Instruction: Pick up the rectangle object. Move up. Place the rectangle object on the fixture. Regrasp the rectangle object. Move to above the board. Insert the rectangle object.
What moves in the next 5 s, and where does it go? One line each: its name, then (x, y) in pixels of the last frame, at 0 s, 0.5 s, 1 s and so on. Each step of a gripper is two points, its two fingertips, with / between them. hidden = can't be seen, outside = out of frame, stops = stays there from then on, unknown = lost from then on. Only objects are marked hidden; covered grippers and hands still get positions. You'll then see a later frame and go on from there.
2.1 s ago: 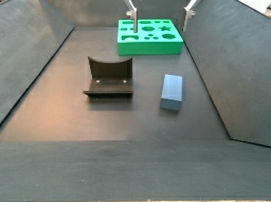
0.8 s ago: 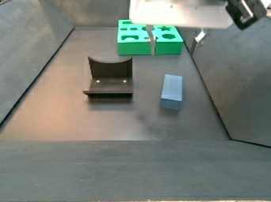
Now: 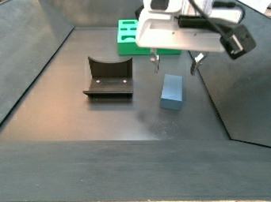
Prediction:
blue rectangular block: (172, 92) (172, 92) (173, 92) (174, 91) (175, 89) (176, 84) (180, 69) (182, 54) (187, 33) (186, 16) (170, 6)
gripper: (158, 71)/(189, 73) (158, 79)/(188, 82) (157, 87)/(186, 91) (166, 86)/(179, 88) (167, 85)/(179, 87) (167, 82)/(180, 84) (170, 69)/(183, 71) (172, 53)/(187, 55) (177, 30)/(193, 33) (172, 16)/(189, 17) (157, 8)/(174, 9)

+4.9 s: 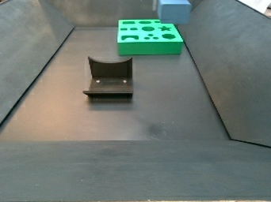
blue rectangular block: (174, 7) (158, 2) (142, 8) (122, 23) (109, 24) (108, 41) (109, 63) (109, 72) stops
gripper: (159, 9)/(176, 10) (145, 4)/(162, 5) (130, 12)/(147, 12) (114, 19)/(131, 20) (101, 18)/(118, 19) (101, 27)/(117, 27) (103, 54)/(117, 53) (102, 63)/(116, 63) (94, 64)/(124, 63) (89, 43)/(122, 43) (87, 23)/(122, 22)

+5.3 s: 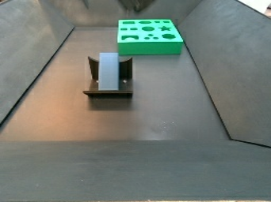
blue rectangular block: (109, 72) (109, 72) (109, 72) (109, 72) (109, 72) (109, 72) (109, 72) (109, 72) (109, 72) (110, 72) (107, 64)
gripper: (88, 6)/(123, 4) (89, 7)/(124, 4) (89, 9)/(124, 4) (89, 9)/(125, 5) (89, 7)/(126, 5) (88, 6)/(127, 3) (92, 22)/(129, 19) (95, 48)/(128, 45) (97, 65)/(128, 63) (96, 68)/(126, 66) (101, 62)/(115, 61)

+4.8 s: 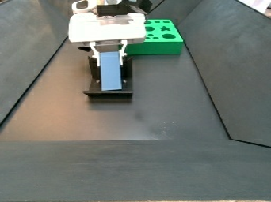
blue rectangular block: (111, 71) (101, 54) (90, 31) (79, 9) hidden hidden hidden hidden hidden hidden hidden
gripper: (104, 67)/(118, 66) (95, 50)/(111, 50) (83, 26)/(101, 26) outside outside outside outside outside outside outside outside

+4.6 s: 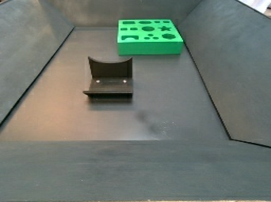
blue rectangular block: hidden hidden hidden hidden (129, 0) (130, 3) (130, 6) (130, 9) (130, 12) (131, 16) (132, 19)
gripper: outside outside outside outside outside outside (125, 1)/(134, 1) (125, 4)/(134, 5) (125, 5)/(134, 5) (126, 10)/(135, 10) (126, 17)/(135, 18)

